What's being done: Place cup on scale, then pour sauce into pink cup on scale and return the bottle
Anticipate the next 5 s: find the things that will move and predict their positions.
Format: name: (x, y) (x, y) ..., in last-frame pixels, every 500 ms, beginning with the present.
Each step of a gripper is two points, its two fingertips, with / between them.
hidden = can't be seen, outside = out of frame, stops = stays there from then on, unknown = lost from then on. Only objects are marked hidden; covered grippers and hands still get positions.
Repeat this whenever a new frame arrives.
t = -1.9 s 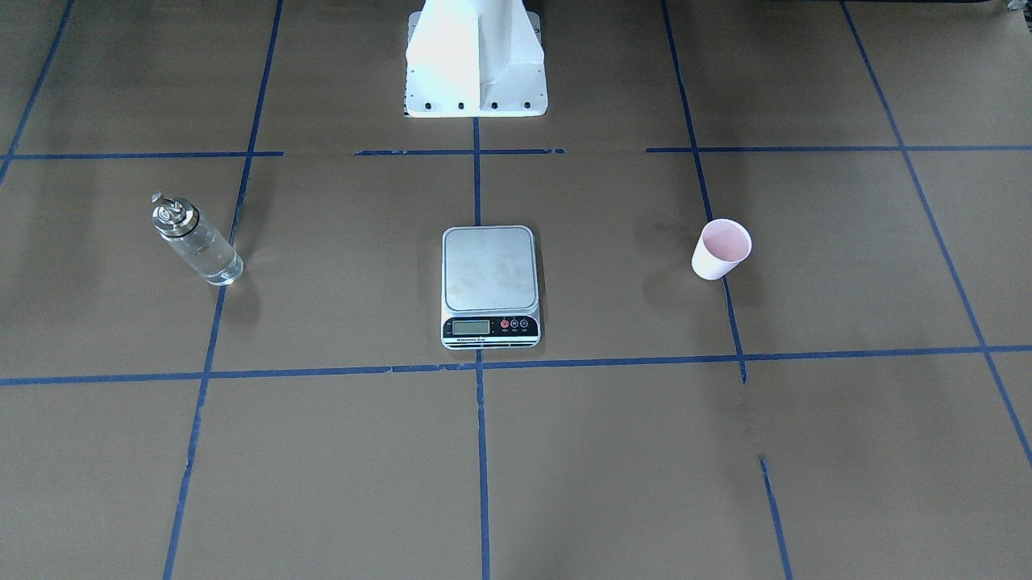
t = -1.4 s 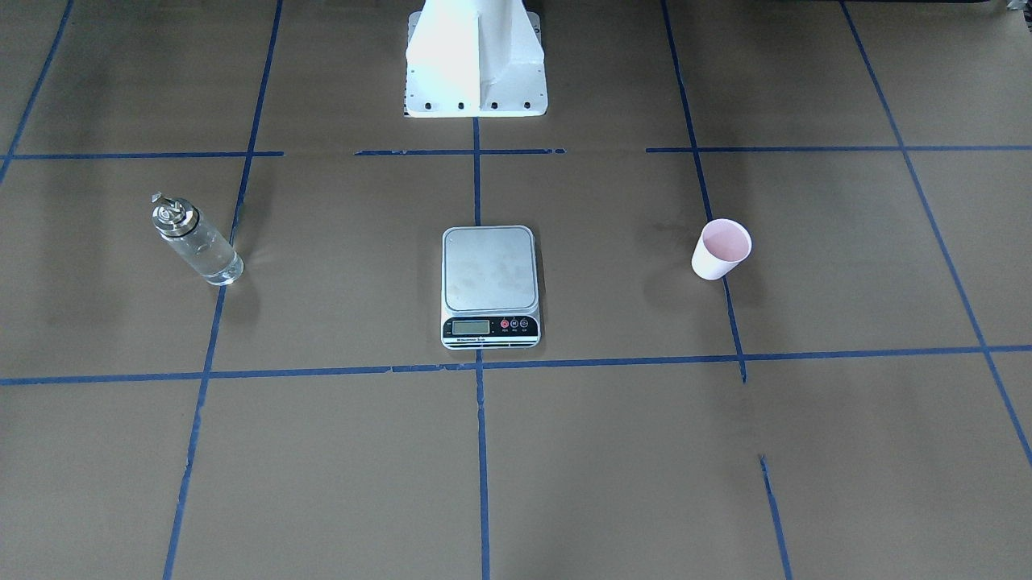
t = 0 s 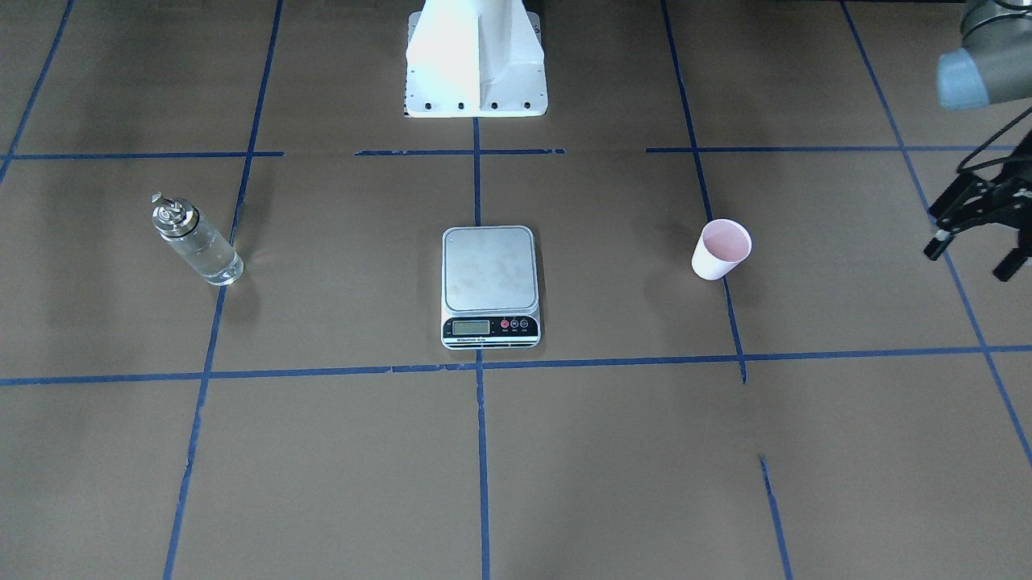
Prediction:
pink cup: (721, 250) (721, 250) (719, 249) (718, 249) (716, 248) (645, 247) (568, 246) (506, 247) (503, 257) stops
robot's left gripper: (994, 273)/(928, 254) (845, 265)/(805, 259) (788, 246)/(750, 243) (766, 242)/(732, 239) (746, 241)/(744, 240) (707, 239)/(706, 239) (577, 230)/(576, 230) (529, 243)/(528, 243) (528, 247)/(526, 248) (547, 231)/(509, 230) (673, 192)/(605, 174)

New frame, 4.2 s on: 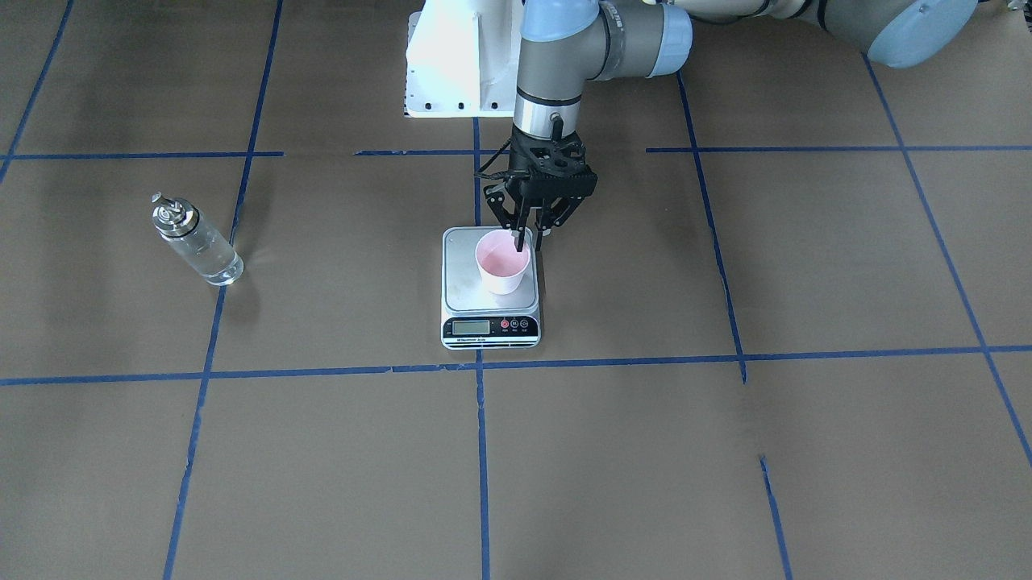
robot's left gripper: (531, 246)/(521, 246) (585, 211)/(525, 203) (762, 195)/(692, 174) (1030, 215)/(950, 200) outside/(1027, 209) outside outside stops
robot's right gripper: outside outside (48, 202)/outside (188, 161)/(117, 179) (202, 144)/(131, 158) (179, 140)/(108, 153) (185, 171)/(117, 185) (196, 191)/(130, 203) (208, 209)/(145, 219) (226, 227)/(164, 236) (236, 233)/(175, 242)

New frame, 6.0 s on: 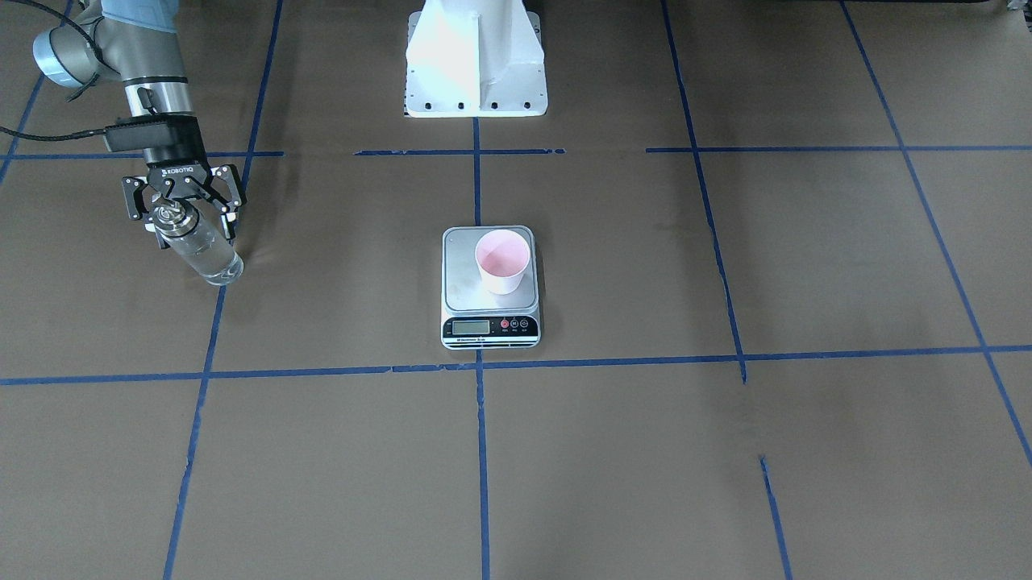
clear bottle with metal spout: (200, 242) (201, 243) (217, 238) (238, 245) (262, 263) (308, 277) (356, 290) (372, 289) (379, 286) (385, 286) (391, 284)
robot's right gripper: (230, 239)/(171, 247) (223, 246)/(179, 252) (227, 238)/(182, 245) (264, 252)/(215, 259) (301, 275)/(249, 276) (362, 290)/(315, 283) (389, 305)/(347, 297) (391, 301)/(353, 292) (401, 294)/(375, 281) (402, 302)/(391, 286) (409, 297)/(401, 280)

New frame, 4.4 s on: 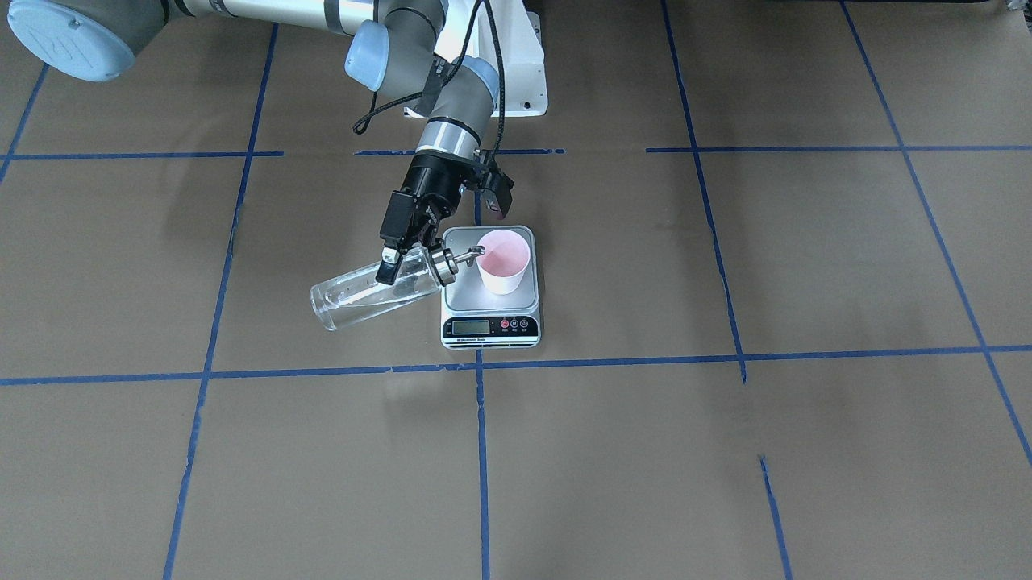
clear bottle with metal spout: (384, 287) (389, 285) (394, 283) (395, 282) (391, 282) (390, 282) (390, 282) (390, 282) (396, 278) (412, 268) (408, 259)
robot's right gripper: (400, 301)/(387, 286) (408, 298)/(400, 281) (408, 297)/(401, 277) (406, 296)/(400, 276) (402, 297)/(397, 276) (402, 297)/(397, 276) (402, 297)/(398, 276) (402, 297)/(397, 276) (413, 288)/(402, 267) (431, 276)/(402, 261) (464, 238)/(421, 236)

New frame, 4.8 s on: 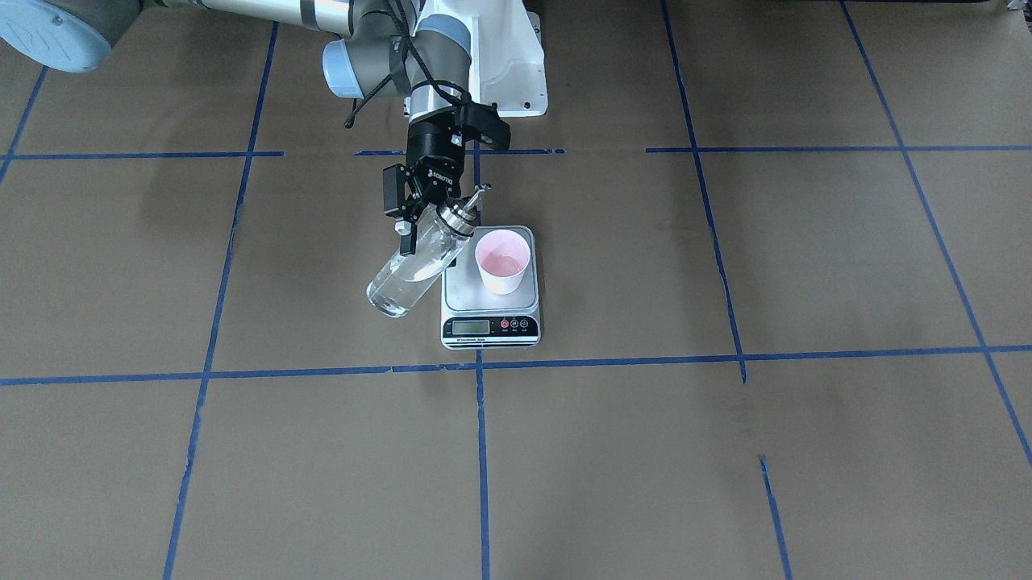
clear bottle with metal spout: (421, 263) (394, 256) (366, 248) (331, 247) (281, 260) (248, 260) (216, 261) (216, 264) (216, 268) stops
robot's right gripper: (450, 260)/(413, 252) (454, 219)/(407, 219) (424, 228)/(376, 231) (350, 258)/(302, 260) (288, 266)/(243, 265) (247, 262)/(204, 258) (235, 272)/(192, 267) stops

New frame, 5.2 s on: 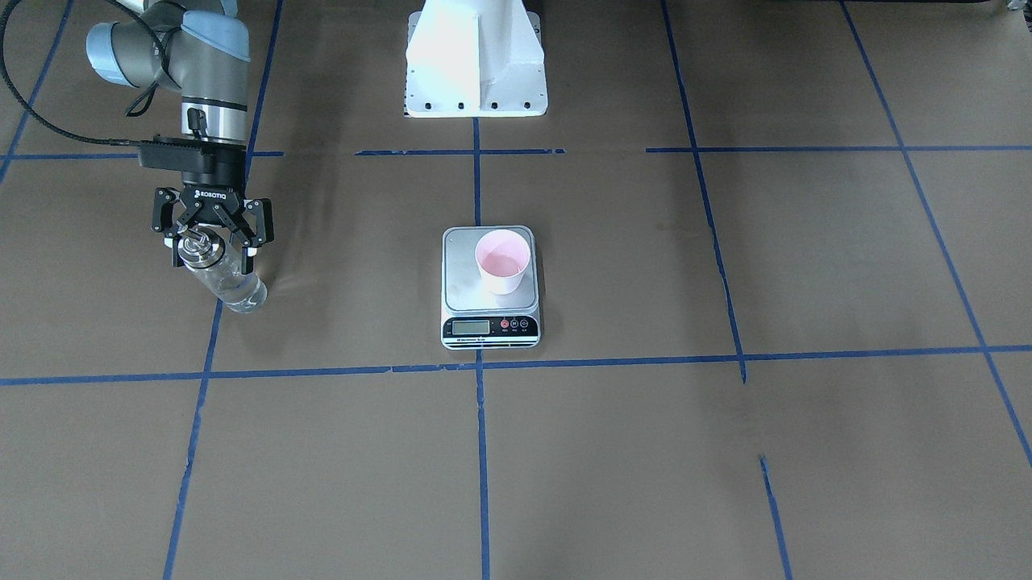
robot's right gripper: (245, 273)/(183, 266) (244, 272)/(181, 265) (245, 262)/(181, 255) (245, 241)/(182, 237) (225, 229)/(162, 225) (181, 235)/(114, 228) (101, 267)/(22, 254) (7, 286)/outside outside outside outside

